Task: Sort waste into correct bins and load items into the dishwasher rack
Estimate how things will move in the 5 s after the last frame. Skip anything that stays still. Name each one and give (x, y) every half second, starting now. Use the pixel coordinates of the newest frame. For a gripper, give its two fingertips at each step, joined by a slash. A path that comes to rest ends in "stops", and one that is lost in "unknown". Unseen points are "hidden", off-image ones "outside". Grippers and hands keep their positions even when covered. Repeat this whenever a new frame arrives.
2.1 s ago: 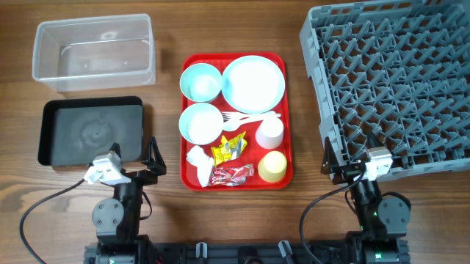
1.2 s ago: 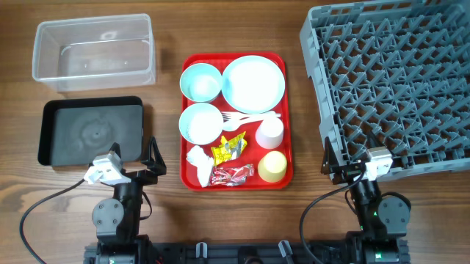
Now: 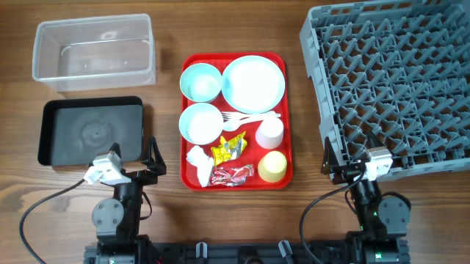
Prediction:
robot's left gripper: (117, 143)/(151, 136) (117, 143)/(151, 136) (117, 143)/(151, 136) (117, 143)/(151, 136) (117, 143)/(151, 136) (117, 143)/(151, 136) (117, 143)/(150, 136) (120, 139)/(154, 135) (113, 122)/(151, 115) (130, 118)/(167, 107) (152, 121)/(187, 112)
robot's right gripper: (327, 138)/(366, 131) (327, 138)/(366, 131) (327, 138)/(366, 131) (327, 138)/(366, 131) (327, 138)/(366, 131) (327, 138)/(366, 131) (327, 138)/(367, 131) (328, 136)/(368, 127) (328, 113)/(370, 98) (319, 91)/(357, 80) (310, 94)/(341, 87)

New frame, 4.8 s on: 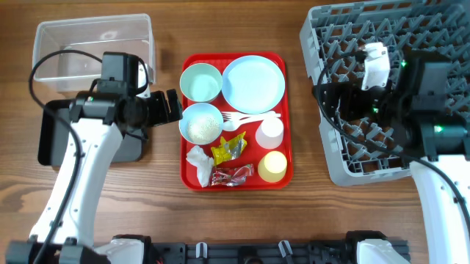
crumpled white napkin: (201, 164) (201, 164) hidden hidden hidden (160, 88) (110, 41) hidden hidden hidden (117, 54)
red foil wrapper: (232, 175) (232, 175) (232, 175) (234, 172) (230, 158) (198, 115) (140, 49) (127, 34) (136, 50) (140, 56) (140, 56)
robot's left gripper: (147, 118)/(182, 108) (182, 136)/(214, 132) (198, 173)/(223, 166) (205, 174)/(216, 170) (208, 173)/(208, 173) (204, 140)/(204, 140) (104, 40)/(104, 40) (101, 49)/(114, 41) (97, 56)/(129, 40) (183, 108)/(217, 112) (227, 151)/(250, 159)
robot's right gripper: (312, 90)/(346, 84) (311, 96)/(341, 90) (311, 97)/(341, 91) (312, 97)/(340, 91) (312, 98)/(340, 91) (311, 98)/(340, 92) (310, 99)/(338, 94) (310, 106)/(337, 102) (310, 105)/(338, 101) (311, 98)/(340, 94) (311, 99)/(339, 95)

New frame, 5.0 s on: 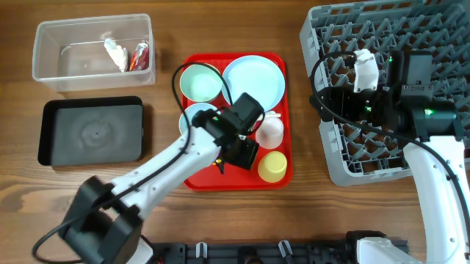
yellow foil wrapper: (229, 149) hidden hidden hidden hidden hidden (192, 60) (109, 15) hidden hidden (113, 74)
robot's left gripper: (227, 151)/(250, 159) (223, 153)/(243, 157) (225, 157)/(237, 158) (225, 150)/(234, 151) (227, 150)/(227, 150) (240, 122)/(240, 122) (177, 69)/(177, 69) (113, 23)/(113, 23) (96, 47)/(129, 29) (138, 89)/(175, 79) (211, 124)/(240, 131)

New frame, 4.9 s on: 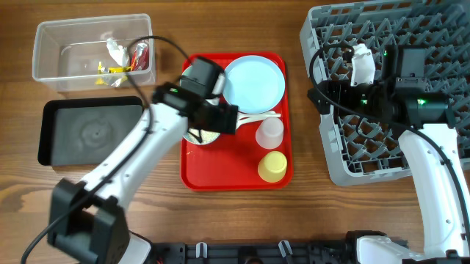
light blue bowl: (201, 123) (201, 123) (201, 127) (192, 127) (152, 122) (110, 120) (109, 120) (112, 120) (99, 119) (99, 115) (98, 111)
white rice: (203, 128) (203, 128) (203, 133) (194, 133) (152, 128) (109, 128) (106, 129) (109, 130) (100, 137) (101, 142) (102, 143)
robot's left gripper: (203, 119)/(235, 124) (213, 133)/(233, 139) (221, 135)/(223, 136) (217, 139)/(217, 139) (172, 109)/(172, 109) (125, 105)/(125, 105) (120, 112)/(120, 112) (120, 114)/(120, 114) (101, 115)/(101, 115) (98, 113)/(98, 113) (96, 110)/(96, 110)

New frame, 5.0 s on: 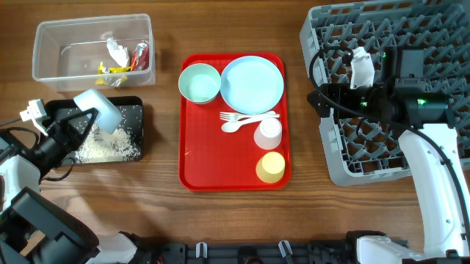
light blue bowl: (98, 111) (98, 111) (98, 110) (120, 105) (197, 120) (201, 134) stops
robot's left gripper: (96, 110)/(96, 110) (96, 110)/(96, 110) (96, 109)/(96, 109) (125, 103)/(125, 103) (209, 123)/(209, 123) (217, 144)/(223, 148) (209, 117)/(243, 128) (133, 105)/(172, 92) (92, 132)/(123, 104) (97, 135)/(127, 108) (103, 137)/(133, 111)
robot's right gripper: (309, 97)/(336, 96) (308, 100)/(335, 99) (308, 100)/(335, 99) (308, 96)/(335, 94) (308, 94)/(335, 93) (308, 95)/(335, 93) (303, 95)/(331, 90) (242, 96)/(270, 83) (222, 110)/(249, 101) (269, 77)/(292, 78) (269, 98)/(282, 100)

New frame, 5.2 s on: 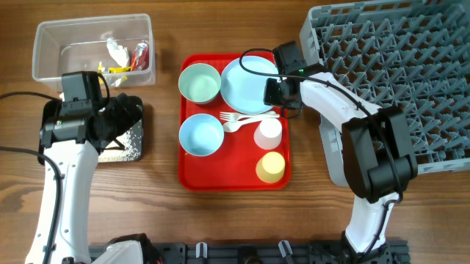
light blue plate: (252, 85) (246, 90) (251, 83) (277, 46) (347, 19) (367, 14) (363, 21) (363, 21) (348, 22) (347, 19) (345, 15)
pale green bowl: (200, 83) (193, 91) (190, 95) stops
robot's left gripper: (104, 136)/(134, 111) (105, 136)/(134, 111) (105, 136)/(134, 111) (105, 136)/(134, 111) (104, 135)/(134, 109) (103, 130)/(132, 104) (102, 126)/(131, 100) stops
robot's right gripper: (268, 98)/(279, 100) (273, 95)/(274, 95) (281, 87)/(282, 87) (311, 42)/(311, 42) (401, 5)/(401, 5) outside (405, 3)/(405, 3) (402, 5)/(403, 5) (388, 8)/(389, 8) (388, 11)/(389, 11) (393, 9)/(393, 9)

